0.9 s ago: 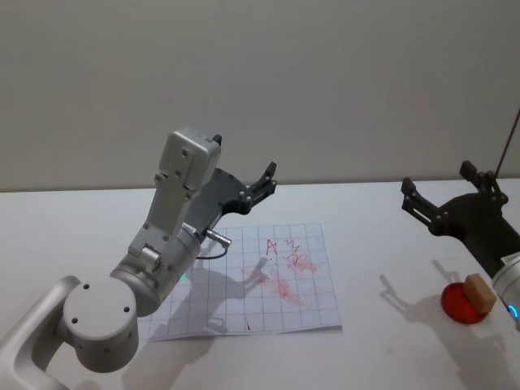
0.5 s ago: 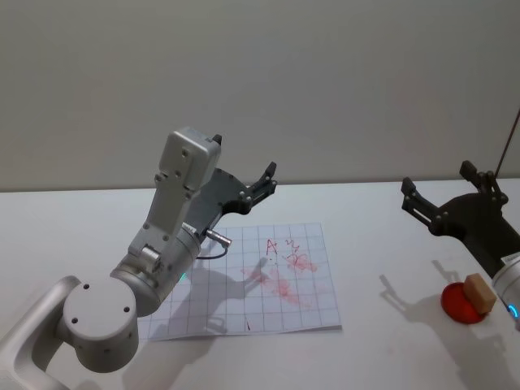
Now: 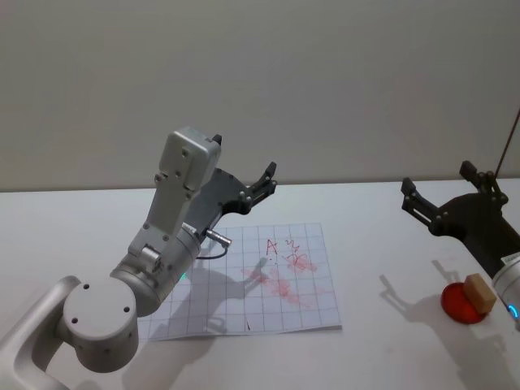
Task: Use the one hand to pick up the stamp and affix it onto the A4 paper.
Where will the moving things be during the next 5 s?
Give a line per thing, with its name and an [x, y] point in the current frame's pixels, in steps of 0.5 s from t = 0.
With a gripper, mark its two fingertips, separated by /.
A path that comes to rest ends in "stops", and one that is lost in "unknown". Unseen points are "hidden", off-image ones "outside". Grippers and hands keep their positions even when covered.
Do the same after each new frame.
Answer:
wooden stamp: [479, 294] [479, 294] [479, 294] [479, 294] [479, 294] [479, 294] [479, 294] [483, 293] [462, 264] [409, 226] [336, 221]
robot's right gripper: [406, 186]/[461, 169] [419, 210]/[472, 192] [445, 262]/[499, 245] [461, 283]/[516, 265] [468, 294]/outside [462, 293]/[510, 278] [471, 289]/[494, 281] [476, 287]/[488, 283] [460, 262]/[472, 258] [405, 221]/[416, 217] [330, 216]/[340, 211]

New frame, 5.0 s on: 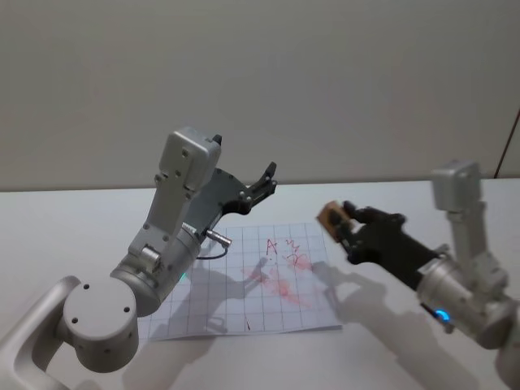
wooden stamp: [336, 221] [291, 250] [288, 272] [290, 276] [292, 280] [301, 239] [358, 189] [442, 214] [471, 254] [476, 276] [469, 285]
gridded A4 paper: [236, 279] [236, 279] [236, 279] [238, 279] [240, 280] [243, 271] stops
robot's right gripper: [330, 216]/[340, 211] [286, 246]/[294, 239] [281, 268]/[289, 260] [284, 277]/[292, 270] [287, 283]/[295, 276] [295, 233]/[304, 227] [351, 185]/[361, 180] [436, 210]/[447, 206] [467, 250]/[478, 246] [471, 274]/[482, 269] [461, 285]/[472, 280]

